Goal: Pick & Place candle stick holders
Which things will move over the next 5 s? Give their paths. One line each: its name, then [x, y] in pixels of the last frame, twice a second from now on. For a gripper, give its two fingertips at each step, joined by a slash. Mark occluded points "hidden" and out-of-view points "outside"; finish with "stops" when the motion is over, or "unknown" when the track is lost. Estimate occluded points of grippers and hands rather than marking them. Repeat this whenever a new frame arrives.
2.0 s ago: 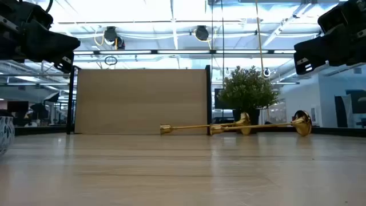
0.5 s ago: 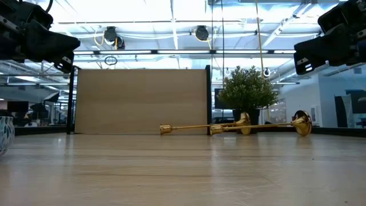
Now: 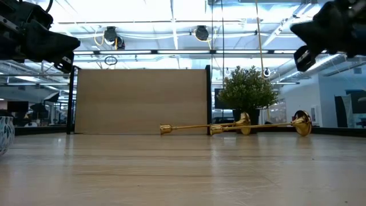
robot's left gripper: [79, 43]/[76, 41] [79, 43]/[76, 41] [94, 42]/[94, 40] outside outside outside [135, 40]/[135, 40] [132, 66]/[129, 67] [129, 74]/[128, 74] [135, 82]/[135, 81] [137, 87]/[137, 87]
robot's right gripper: [295, 33]/[295, 34] [283, 24]/[283, 25] [286, 32]/[285, 33] [286, 35]/[286, 35] [286, 35]/[286, 35] [285, 39]/[285, 40] [283, 29]/[283, 31] [283, 24]/[280, 38] stops

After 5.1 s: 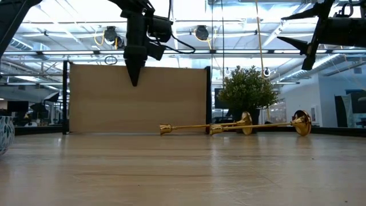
wooden shelf riser with black metal legs: [138, 100] [132, 86] [161, 7] [186, 0] [173, 2] [161, 5] [158, 12] [160, 34] [179, 35] [209, 17] [196, 21]
robot's left gripper: [136, 86]/[137, 86] [136, 71]/[137, 71] [163, 0]/outside outside outside outside outside [147, 26]/[147, 22] [149, 21]/[149, 16] outside outside
robot's right gripper: [283, 22]/[280, 39] [283, 23]/[280, 40] [283, 23]/[280, 40] [284, 21]/[280, 38] [287, 13]/[282, 31] [288, 10]/[282, 29] [291, 2]/[283, 22] [293, 1]/[284, 21] stops

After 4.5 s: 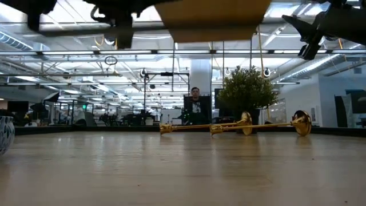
wooden shelf riser with black metal legs: [209, 17] [196, 21] [195, 33] [210, 43] [215, 39] [215, 40] [218, 40] [219, 40] [219, 41] [221, 41] [228, 41]
robot's left gripper: outside outside outside [177, 17]/[177, 11] [175, 14]/[174, 8] [173, 22]/[173, 15] [173, 27]/[173, 17] [173, 29]/[173, 18] [174, 36]/[174, 24] [179, 29]/[179, 17] [192, 30]/[194, 16]

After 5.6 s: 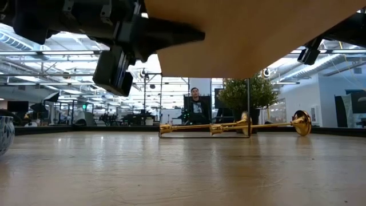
robot's left gripper: [200, 35]/[203, 18] [183, 54]/outside outside outside outside [130, 12]/[131, 7] [141, 9]/[142, 6] [142, 7]/[142, 6] [141, 6]/[142, 5] [140, 5]/[141, 3] [140, 5]/[141, 1]
robot's right gripper: [291, 6]/[283, 27] [291, 8]/[283, 29] [293, 10]/[286, 32] outside/[288, 13] outside/[286, 12] outside outside outside [264, 11]/[265, 24] [282, 55]/[280, 59] [272, 78]/[269, 80]

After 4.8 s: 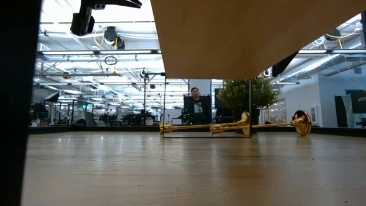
gold candlestick holder: [263, 126] [263, 126] [263, 126] [264, 126] [266, 125] [269, 112] [273, 85] [277, 57] hidden hidden hidden
gold candlestick holder: [208, 126] [208, 126] [208, 126] [208, 125] [208, 123] [204, 125] [200, 125] [195, 125] [189, 125] stops
robot's right gripper: [276, 70]/[273, 73] [275, 92]/[273, 94] [272, 109]/[270, 108] [276, 120]/[275, 119] [279, 124]/[279, 124] [279, 107]/[279, 107] [278, 95]/[278, 95] [248, 48]/[248, 48] outside outside [237, 1]/[238, 2]

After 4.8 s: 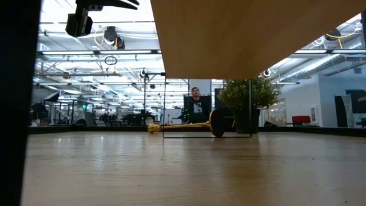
robot's left gripper: [137, 6]/[138, 2] [138, 7]/[139, 4] [133, 12]/[134, 8] [133, 12]/[134, 8] [133, 12]/[134, 8] [133, 12]/[134, 8] [134, 17]/[136, 13] [146, 7]/[147, 3] stops
robot's right gripper: outside [230, 6]/[230, 7] [223, 23]/[224, 24] [227, 30]/[228, 30] [238, 37]/[238, 37] [235, 35]/[236, 36] [233, 34]/[238, 38] [232, 32]/[238, 37] [231, 21]/[237, 27] [236, 1]/[246, 15] outside/[244, 9]

